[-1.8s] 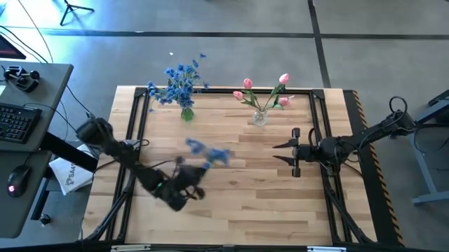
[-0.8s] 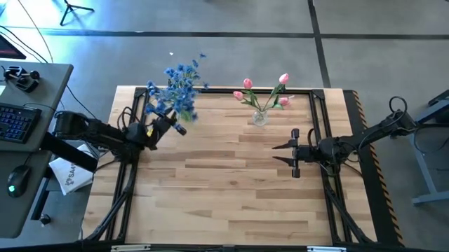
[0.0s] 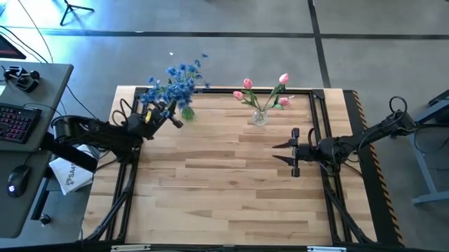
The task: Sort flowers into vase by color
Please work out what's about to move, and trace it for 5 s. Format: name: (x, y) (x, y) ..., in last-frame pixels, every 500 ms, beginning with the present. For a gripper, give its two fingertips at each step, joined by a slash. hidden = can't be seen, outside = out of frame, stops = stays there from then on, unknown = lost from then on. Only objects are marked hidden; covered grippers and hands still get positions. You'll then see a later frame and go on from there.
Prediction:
blue flower stem: (167, 98) (169, 94) (171, 95) (172, 96) (174, 97) (178, 97) (182, 97) (182, 98) stops
robot's left gripper: (179, 96)/(179, 96) (178, 95)/(178, 95) (178, 101)/(178, 101) (179, 104)/(183, 106) (181, 105)/(187, 110) (183, 105)/(188, 110) (184, 106)/(189, 112) (184, 108)/(189, 115) (180, 123)/(185, 129) (206, 160)/(206, 161) (192, 137)/(192, 137)
robot's right gripper: (272, 155)/(272, 148) (272, 155)/(272, 148) (272, 155)/(272, 148) (272, 155)/(272, 148) (272, 156)/(272, 148) (272, 156)/(272, 148) (272, 156)/(272, 149) (272, 156)/(272, 149) (273, 152)/(274, 145) (282, 161)/(281, 159) (280, 144)/(280, 144)

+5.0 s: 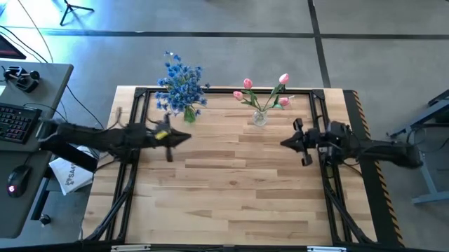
robot's left gripper: (192, 137)/(192, 137) (176, 137)/(176, 137) (178, 140)/(178, 140) (178, 140)/(178, 140) (178, 140)/(178, 140) (178, 140)/(178, 140) (178, 140)/(178, 140) (178, 140)/(178, 140) (177, 142)/(177, 142) (175, 154)/(175, 154) (175, 157)/(175, 157)
robot's right gripper: (280, 144)/(280, 144) (279, 132)/(279, 132) (277, 135)/(277, 135) (275, 140)/(275, 140) (279, 141)/(279, 141) (282, 136)/(282, 136) stops

